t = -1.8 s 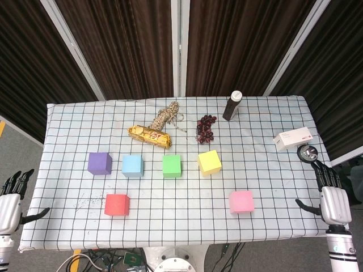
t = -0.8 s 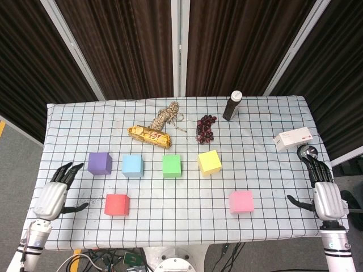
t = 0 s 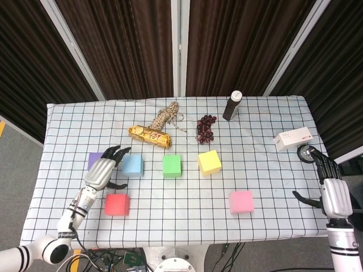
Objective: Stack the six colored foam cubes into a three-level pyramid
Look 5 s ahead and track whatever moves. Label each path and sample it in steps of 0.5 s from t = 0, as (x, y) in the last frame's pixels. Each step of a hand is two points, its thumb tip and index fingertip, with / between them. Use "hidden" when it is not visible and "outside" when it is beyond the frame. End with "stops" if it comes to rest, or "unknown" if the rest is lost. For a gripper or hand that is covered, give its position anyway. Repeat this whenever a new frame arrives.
light blue foam cube: (133, 166) (133, 166) (133, 167) (138, 168) (147, 169) (152, 168) (153, 167) stops
left robot hand: (127, 185)/(130, 148) (129, 180)/(130, 144) (134, 178)/(136, 144) (140, 177)/(142, 142) (149, 178)/(151, 142) (154, 177)/(157, 143) (156, 177)/(159, 142) (157, 176)/(160, 142) (158, 176)/(161, 142) (157, 177)/(162, 144) (153, 179)/(157, 144)
right robot hand: (293, 192)/(310, 152) (294, 190)/(311, 152) (297, 190)/(315, 152) (296, 189)/(315, 152) (298, 190)/(317, 152) (299, 190)/(317, 152) (298, 190)/(317, 153) (298, 190)/(316, 153) (298, 190)/(316, 153) (298, 190)/(316, 153) (299, 188)/(318, 150)

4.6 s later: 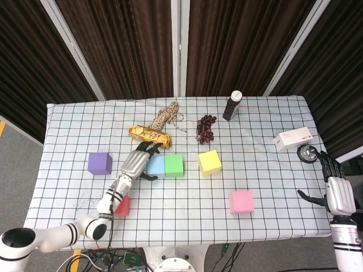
purple foam cube: (100, 163) (100, 163) (100, 163) (100, 163) (100, 163) (105, 164) (124, 167) (132, 168) (133, 168) stops
left robot hand: (157, 177)/(162, 144) (151, 179)/(156, 144) (121, 173)/(120, 134) (104, 174)/(102, 137) (100, 173)/(98, 138) (107, 172)/(103, 137) (125, 175)/(123, 139) (133, 176)/(131, 140) (134, 176)/(132, 141) (136, 176)/(134, 141) (138, 176)/(136, 141)
right robot hand: (298, 190)/(316, 154) (299, 188)/(319, 150) (295, 185)/(315, 146) (289, 184)/(307, 144) (288, 184)/(305, 144) (288, 184)/(305, 145) (289, 184)/(306, 145) stops

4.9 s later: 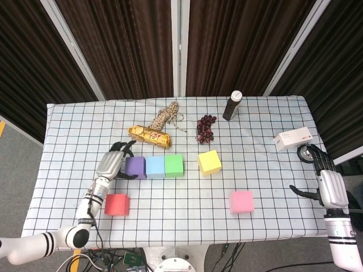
left robot hand: (138, 176)/(136, 141) (139, 176)/(137, 141) (140, 176)/(138, 141) (140, 176)/(139, 141) (141, 177)/(139, 142) (141, 178)/(140, 142) (142, 178)/(141, 143) (145, 178)/(144, 143) (145, 179)/(145, 143) (141, 180)/(140, 144) (112, 182)/(106, 143)
right robot hand: (290, 186)/(307, 147) (290, 186)/(307, 147) (290, 186)/(307, 147) (290, 186)/(307, 147) (290, 186)/(306, 147) (290, 186)/(306, 147) (289, 186)/(306, 147) (290, 186)/(307, 147) (290, 187)/(307, 148) (288, 185)/(303, 146) (272, 180)/(280, 140)

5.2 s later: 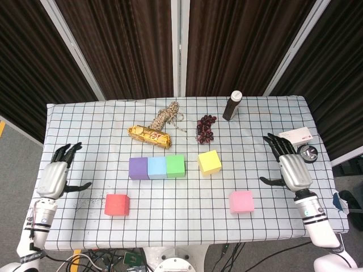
left robot hand: (91, 183)/(81, 143) (60, 196)/(42, 158) (50, 205)/(28, 168) (46, 207)/(24, 171) (47, 208)/(24, 173) (47, 209)/(24, 173) (48, 209)/(26, 173) (49, 209)/(26, 173) (49, 209)/(27, 173) (49, 209)/(27, 173) (54, 213)/(39, 173)
right robot hand: (260, 178)/(263, 137) (221, 183)/(212, 144) (196, 178)/(184, 143) (186, 178)/(174, 144) (180, 176)/(171, 142) (179, 174)/(170, 142) (180, 175)/(170, 142) (179, 175)/(170, 142) (179, 177)/(168, 143) (179, 174)/(168, 139) (220, 184)/(210, 146)

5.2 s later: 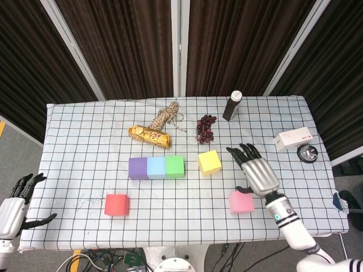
pink foam cube: (242, 202) (242, 202) (242, 202) (242, 202) (241, 200) (240, 191) (238, 163) (240, 158) (243, 159) stops
left robot hand: (56, 214)/(43, 173) (66, 216)/(57, 175) (70, 217)/(61, 177) (70, 218)/(61, 177) (69, 218)/(60, 177) (74, 218)/(66, 177) (91, 220)/(93, 179) (105, 220)/(112, 181) (115, 220)/(125, 183) (116, 218)/(121, 180) (118, 217)/(123, 179)
right robot hand: (236, 188)/(226, 148) (264, 214)/(254, 175) (256, 216)/(247, 179) (249, 214)/(240, 178) (245, 211)/(237, 176) (244, 202)/(238, 164) (241, 177)/(241, 133) (243, 172)/(245, 127) (247, 172)/(248, 128) (248, 172)/(251, 129) (248, 173)/(251, 130)

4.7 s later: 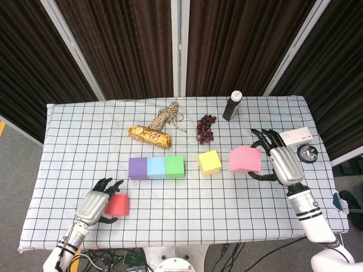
pink foam cube: (245, 160) (244, 161) (248, 158) (252, 155) (256, 154) (259, 155) (261, 155) stops
red foam cube: (117, 205) (117, 205) (116, 200) (118, 179) (128, 166) (137, 163) (141, 162) stops
left robot hand: (117, 219)/(123, 181) (118, 215)/(123, 178) (117, 211)/(119, 173) (119, 190)/(122, 149) (130, 177)/(134, 136) (139, 172)/(144, 133) (143, 171)/(148, 133) stops
right robot hand: (248, 172)/(251, 129) (248, 173)/(251, 130) (251, 171)/(256, 128) (255, 168)/(262, 124) (259, 167)/(267, 123) (261, 167)/(271, 124) (263, 168)/(273, 125) stops

